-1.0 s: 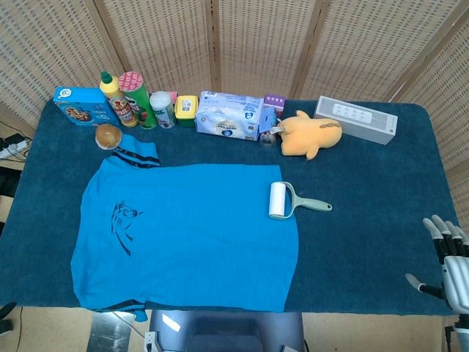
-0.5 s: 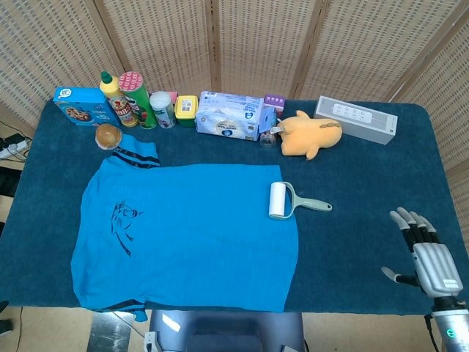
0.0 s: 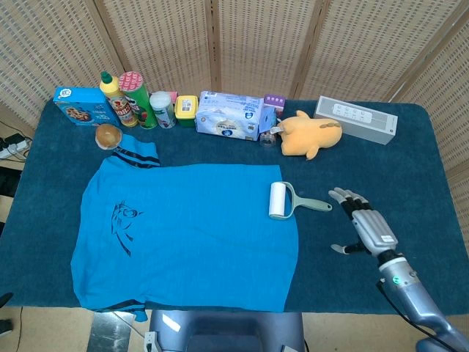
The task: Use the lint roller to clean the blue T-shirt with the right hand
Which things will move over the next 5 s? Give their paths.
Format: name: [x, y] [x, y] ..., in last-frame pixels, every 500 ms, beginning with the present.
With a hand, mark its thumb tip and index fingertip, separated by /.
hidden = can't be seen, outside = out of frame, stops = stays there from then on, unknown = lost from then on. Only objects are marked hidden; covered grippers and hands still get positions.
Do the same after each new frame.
lint roller with pale green handle: [295, 202] [295, 202] [295, 202] [294, 201] [296, 200] [300, 198] [298, 197] [290, 200] [284, 204] [287, 207] [287, 211]
left robot hand: [12, 294]/[0, 236] [13, 286]/[0, 228] [14, 280]/[0, 222] [14, 279]/[0, 221] [14, 279]/[0, 221] [14, 280]/[0, 221] [16, 281]/[0, 221] [18, 283]/[0, 222] stops
right robot hand: [333, 246]/[330, 192] [318, 235]/[315, 187] [308, 228]/[304, 188] [304, 219]/[301, 192] [306, 211]/[304, 194] [309, 208]/[307, 193] [304, 207]/[305, 193] [296, 209]/[297, 195] [292, 212]/[291, 198] [292, 213]/[290, 199] [287, 214]/[285, 202]

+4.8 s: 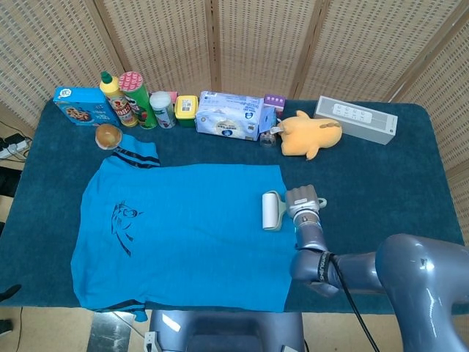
lint roller with pale green handle: [289, 209] [282, 214] [277, 216] [265, 221] [254, 224] [258, 221] [285, 213] [291, 210] [265, 214] [249, 219] [258, 218]
left robot hand: [20, 285]/[0, 223] [20, 286]/[0, 223] [20, 287]/[0, 224] [22, 287]/[5, 224] [22, 287]/[7, 224] [22, 287]/[7, 223] [25, 288]/[11, 225] [26, 288]/[12, 226] [22, 289]/[8, 225] stops
right robot hand: [291, 213]/[289, 200] [281, 216]/[279, 205] [274, 218]/[273, 207] [262, 221]/[262, 210] [252, 222]/[253, 210] [257, 218]/[258, 207] [283, 212]/[284, 200] [288, 210]/[289, 198] [260, 215]/[261, 204] [243, 221]/[245, 209] [253, 219]/[255, 207]

